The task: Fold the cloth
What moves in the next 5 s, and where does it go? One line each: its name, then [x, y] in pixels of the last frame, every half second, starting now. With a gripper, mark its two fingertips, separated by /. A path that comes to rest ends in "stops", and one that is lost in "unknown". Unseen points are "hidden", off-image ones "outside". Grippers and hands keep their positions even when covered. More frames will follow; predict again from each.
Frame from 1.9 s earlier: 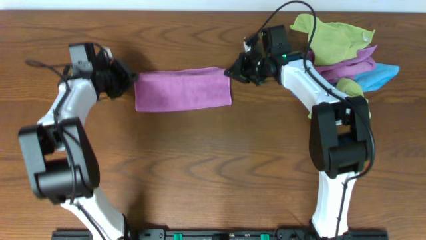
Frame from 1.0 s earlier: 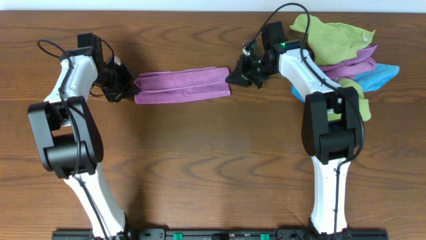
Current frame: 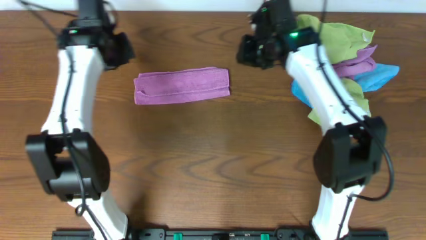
purple cloth: [183, 86] [183, 86] [183, 86] [184, 87] [184, 87] [185, 87] [191, 86] [202, 85] [213, 84] [216, 82] [209, 81]
robot's left gripper: [127, 56]/[127, 56] [139, 77]/[139, 77] [142, 91]/[142, 91] [144, 95]/[144, 95] [144, 94]/[145, 94] [148, 94]/[149, 94] [144, 69]/[144, 69] [131, 58]/[132, 58] [131, 62]/[132, 62] [132, 62]/[133, 62] [127, 52]/[127, 52]
robot's right gripper: [236, 58]/[236, 58] [243, 64]/[243, 64] [253, 63]/[260, 64] [233, 70]/[251, 77] [215, 78]/[228, 87] [215, 85]/[215, 85] [247, 78]/[247, 78] [239, 70]/[239, 70] [238, 81]/[238, 81] [223, 89]/[223, 89] [218, 85]/[218, 85]

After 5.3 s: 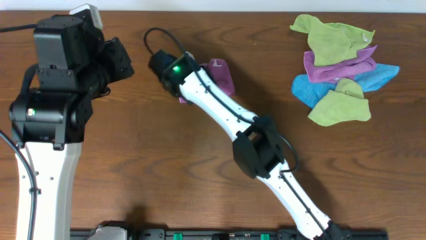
purple cloth: [206, 81] [200, 82] [198, 83] [198, 83] [198, 83] [198, 83] [197, 83] [196, 83] [195, 84] [176, 75] [92, 28]
robot's left gripper: [122, 50]/[123, 49] [122, 49]/[123, 49] [121, 44]/[122, 44] [89, 42]/[99, 39] [119, 68]/[132, 59] [147, 83]/[157, 75] [165, 84]/[180, 74] [173, 92]/[186, 83] [184, 89]/[195, 83] [165, 76]/[166, 75] [85, 27]/[86, 27]
robot's right gripper: [209, 83]/[209, 83] [188, 88]/[188, 88] [177, 101]/[195, 78] [201, 73]/[215, 61] [227, 62]/[227, 62] [227, 72]/[227, 72] [225, 76]/[225, 76] [221, 77]/[221, 77] [211, 81]/[211, 81] [234, 76]/[234, 76] [244, 51]/[244, 51]

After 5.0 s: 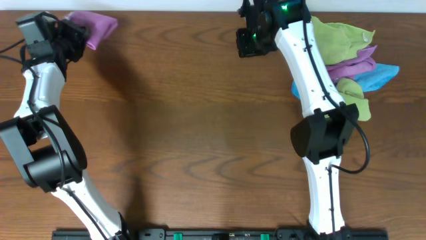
robot's left gripper: [85, 27]/[86, 27] [79, 27]/[79, 27] [81, 23]/[81, 23] [86, 42]/[85, 19] [77, 55]/[81, 29] [47, 70]/[74, 48] [62, 99]/[106, 91] [83, 132]/[121, 124] [93, 131]/[128, 123] [96, 137]/[128, 125] [92, 138]/[129, 138]
robot's right gripper: [244, 51]/[244, 51] [241, 56]/[241, 56] [240, 55]/[240, 55] [240, 54]/[240, 54] [237, 54]/[241, 54] [257, 37]/[293, 34] [292, 65]/[341, 55] [325, 127]/[377, 122] [332, 154]/[383, 152] stops

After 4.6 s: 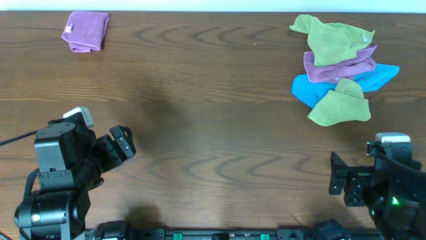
robot's left gripper: [98, 143]/[129, 130] [95, 143]/[133, 144] [118, 144]/[150, 150] [115, 143]/[147, 146] stops
robot's right gripper: [332, 154]/[383, 152] [332, 154]/[383, 152] [332, 154]/[383, 152] [332, 154]/[383, 152] [332, 154]/[383, 152] [333, 154]/[383, 153] [322, 160]/[366, 161] [305, 163]/[341, 166] [292, 170]/[326, 170] stops

